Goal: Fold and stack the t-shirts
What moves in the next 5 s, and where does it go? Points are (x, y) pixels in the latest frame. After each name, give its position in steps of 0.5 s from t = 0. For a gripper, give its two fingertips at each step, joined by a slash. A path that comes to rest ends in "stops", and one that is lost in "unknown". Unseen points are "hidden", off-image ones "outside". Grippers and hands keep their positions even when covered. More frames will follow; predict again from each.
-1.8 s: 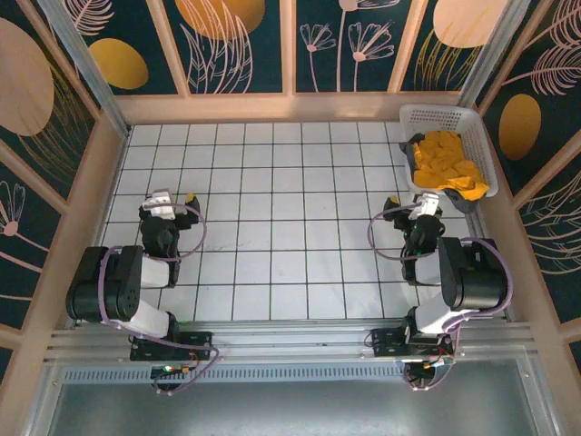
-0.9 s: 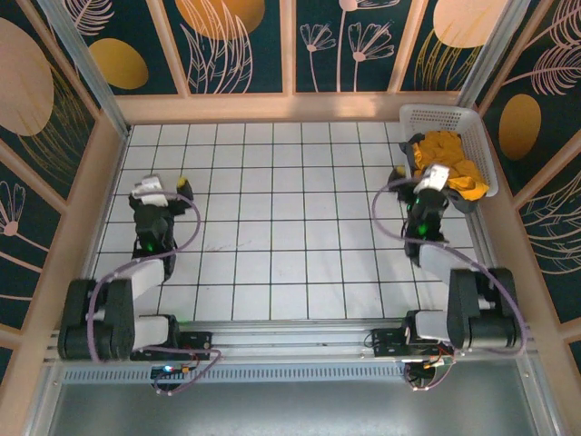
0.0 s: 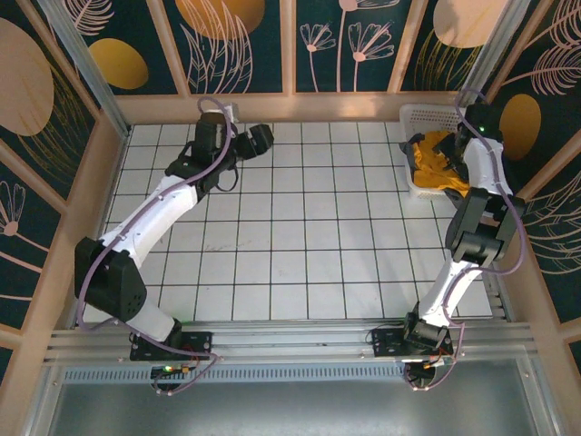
orange t-shirt: (447, 166) (446, 165) (434, 118) (397, 90) (296, 159) (256, 211) (256, 210) (256, 210) (279, 191) (285, 183) (284, 175)
robot's left gripper: (244, 140)/(266, 131) (249, 145)/(264, 140) (249, 136)/(262, 131) (232, 126)/(246, 119) (179, 139)/(197, 125) (179, 225)/(192, 212) (188, 244)/(195, 233) (189, 226)/(189, 225) (181, 187)/(181, 187) (164, 177)/(164, 177) (140, 158)/(140, 158)
robot's right gripper: (442, 154)/(460, 172) (447, 163)/(447, 163) (459, 86)/(459, 86) outside (220, 129)/(236, 127) (295, 192)/(312, 192) (327, 225)/(343, 227) (334, 210)/(334, 211) (346, 159)/(346, 159) (369, 143)/(369, 143) (394, 111)/(394, 111)

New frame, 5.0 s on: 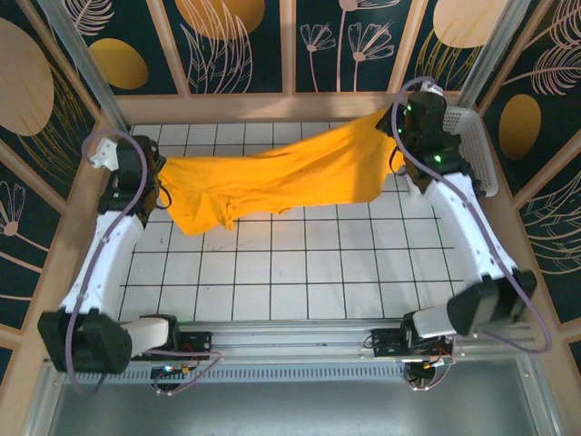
orange t-shirt: (284, 175) (282, 186) (281, 192) (281, 192) (281, 192) (281, 191) (281, 190) (281, 186) (280, 175) (280, 159) (273, 135)
robot's left gripper: (140, 158)/(140, 158) (150, 181)/(165, 164) (176, 198)/(189, 188) (182, 195)/(191, 190) (186, 190)/(186, 190) (179, 172)/(179, 172) (179, 169)/(179, 169) (180, 168)/(180, 168) (182, 163)/(182, 163) (168, 97)/(168, 97) (114, 99)/(114, 99)
robot's right gripper: (394, 110)/(394, 110) (371, 153)/(386, 162) (364, 192)/(379, 201) (362, 192)/(376, 200) (364, 192)/(377, 200) (368, 198)/(380, 209) (363, 212)/(374, 220) (364, 210)/(376, 217) (370, 202)/(370, 202) (392, 98)/(392, 98) (426, 86)/(426, 86)

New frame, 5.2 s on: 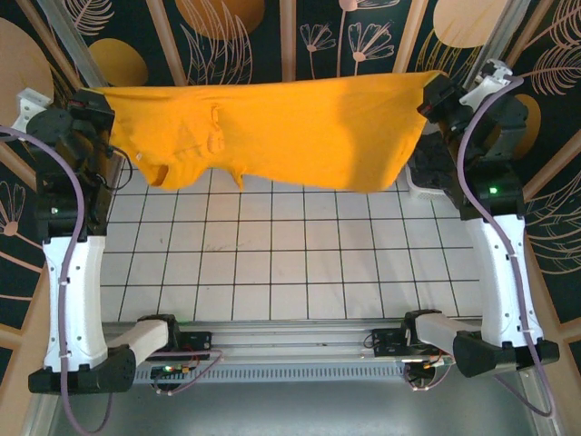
orange t-shirt: (268, 130) (270, 159) (268, 65) (262, 166) (254, 180) (254, 179) (254, 179) (254, 179) (254, 179) (255, 180) (260, 187)
robot's left gripper: (90, 93)/(90, 93) (139, 77)/(139, 77) (107, 38)/(107, 38) (153, 202)/(161, 183) (166, 230)/(175, 216) (189, 262)/(201, 251) (194, 265)/(200, 259) (194, 255)/(194, 255) (194, 254)/(194, 254) (194, 254)/(194, 254) (195, 260)/(195, 260)
robot's right gripper: (435, 77)/(435, 77) (394, 68)/(394, 68) (425, 37)/(425, 37) (389, 185)/(402, 199) (370, 198)/(384, 208) (356, 194)/(371, 202) (355, 192)/(371, 200) (358, 204)/(368, 210) (358, 208)/(367, 213) (359, 213)/(366, 216) (374, 224)/(374, 224)

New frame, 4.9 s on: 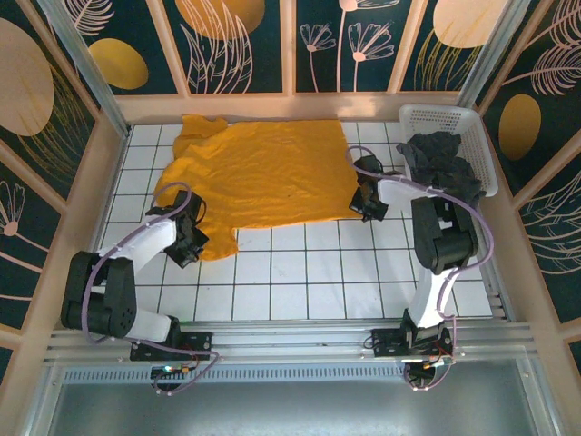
orange t-shirt: (255, 181) (272, 205) (275, 203) (275, 191) (275, 186) stops
robot's left gripper: (194, 255)/(194, 255) (194, 280)/(194, 280) (189, 260)/(189, 260) (192, 204)/(192, 204) (190, 182)/(190, 182) (192, 181)/(192, 181) (196, 174)/(196, 174) (196, 171)/(199, 170) (163, 207)/(180, 198) (167, 229)/(179, 220) (171, 224)/(171, 224)
robot's right gripper: (366, 212)/(366, 212) (384, 253)/(384, 253) (383, 250)/(383, 250) (379, 216)/(379, 216) (379, 206)/(379, 206) (378, 199)/(378, 199) (377, 199)/(377, 199) (376, 195)/(376, 195) (374, 190)/(390, 203) (374, 214)/(389, 225) (378, 223)/(381, 226)

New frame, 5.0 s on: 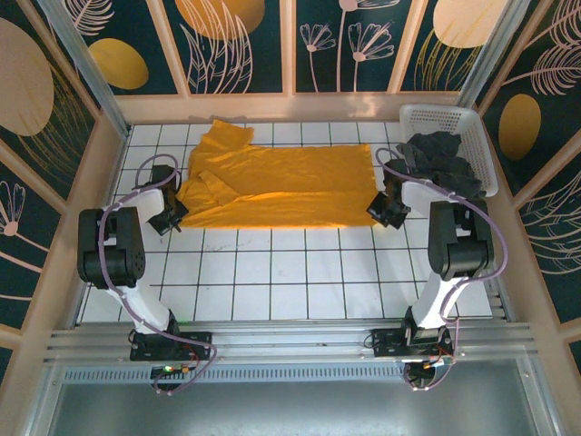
orange t-shirt: (275, 184) (277, 198) (277, 209) (277, 217) stops
robot's left gripper: (170, 223)/(170, 223) (168, 241)/(168, 241) (159, 268)/(167, 255) (211, 237)/(223, 223) (223, 242)/(231, 233) (235, 220)/(235, 220) (248, 210)/(248, 210) (242, 209)/(255, 203) (213, 144)/(221, 138) (208, 148)/(218, 142) (211, 154)/(224, 147)
robot's right gripper: (379, 221)/(379, 221) (386, 236)/(386, 236) (387, 255)/(397, 261) (325, 200)/(338, 205) (318, 202)/(331, 206) (320, 200)/(331, 204) (322, 198)/(332, 202) (322, 199)/(333, 203) (331, 180)/(344, 186) (337, 163)/(349, 169) (345, 164)/(357, 170)

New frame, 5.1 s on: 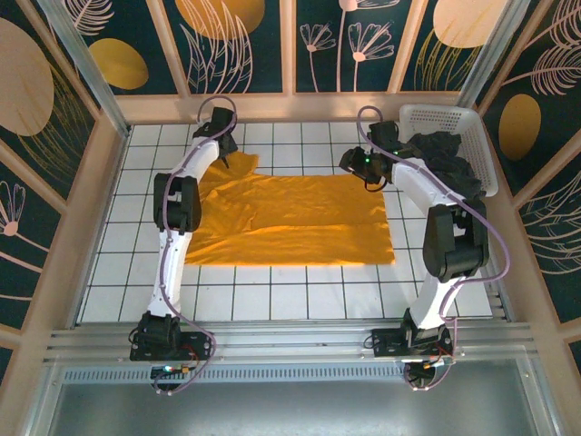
orange t-shirt: (277, 217) (277, 217) (277, 217) (277, 217) (277, 217) (277, 217) (277, 216) (278, 214) (279, 213) (281, 219) (285, 230)
robot's left gripper: (211, 153)/(225, 146) (216, 153)/(219, 152) (216, 156)/(216, 156) (218, 143)/(218, 143) (219, 145)/(219, 145) (220, 144)/(220, 144) (218, 147)/(218, 147) (216, 131)/(216, 131) (220, 125)/(220, 125) (219, 155)/(219, 155) (190, 205)/(190, 205)
robot's right gripper: (345, 164)/(357, 171) (346, 167)/(358, 174) (364, 175)/(376, 182) (371, 174)/(382, 180) (372, 174)/(385, 179) (374, 173)/(380, 175) (377, 174)/(377, 174) (380, 167)/(380, 167) (379, 173)/(379, 173) (377, 175)/(377, 175) (384, 193)/(384, 193)

